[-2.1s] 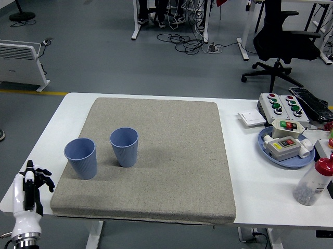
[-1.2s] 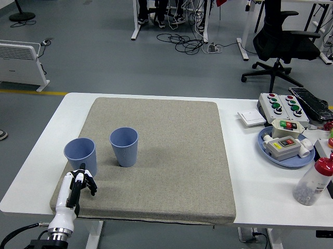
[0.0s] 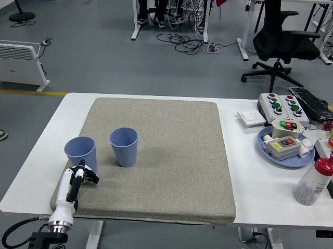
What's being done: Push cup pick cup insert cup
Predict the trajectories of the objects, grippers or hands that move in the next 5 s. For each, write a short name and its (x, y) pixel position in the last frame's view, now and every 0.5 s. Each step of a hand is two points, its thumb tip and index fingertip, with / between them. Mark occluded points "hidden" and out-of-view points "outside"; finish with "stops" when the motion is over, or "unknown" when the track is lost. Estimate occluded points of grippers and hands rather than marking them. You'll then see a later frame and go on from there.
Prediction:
blue ribbed cup: (82, 157) (82, 154) (83, 149) (83, 144) (82, 139) stops
white and black robot hand: (83, 160)/(98, 179) (85, 157)/(100, 174) (88, 151)/(102, 165) (90, 144)/(103, 157) (90, 138)/(102, 151) (89, 136)/(101, 149) (90, 136)/(103, 149) (84, 134)/(97, 147) (88, 127)/(97, 130) (135, 128)/(130, 105) (135, 154)/(136, 123)

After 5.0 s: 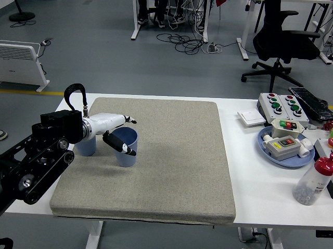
blue ribbed cup: (124, 147) (124, 147) (125, 146) (127, 137) (110, 98) (80, 85) (73, 92) (74, 102) (74, 107) (76, 112) (80, 125)
white and black robot hand: (135, 154)/(136, 123) (133, 155)/(139, 126) (129, 152)/(136, 128) (130, 142)/(137, 117) (114, 103)/(116, 76) (86, 89)/(83, 63) (80, 96)/(75, 71) (81, 106)/(77, 80) (82, 111)/(78, 86) (83, 116)/(80, 91) (92, 117)/(83, 96)

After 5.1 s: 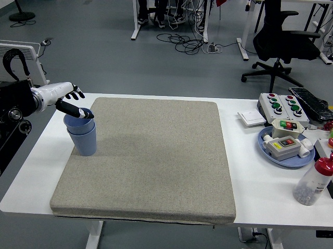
white and black robot hand: (94, 117)/(84, 97) (93, 99)/(86, 87) (87, 62)/(91, 65) (10, 72)/(32, 67) (7, 121)/(28, 115) (17, 133)/(39, 127) (17, 134)/(39, 128) (20, 134)/(41, 129) stops

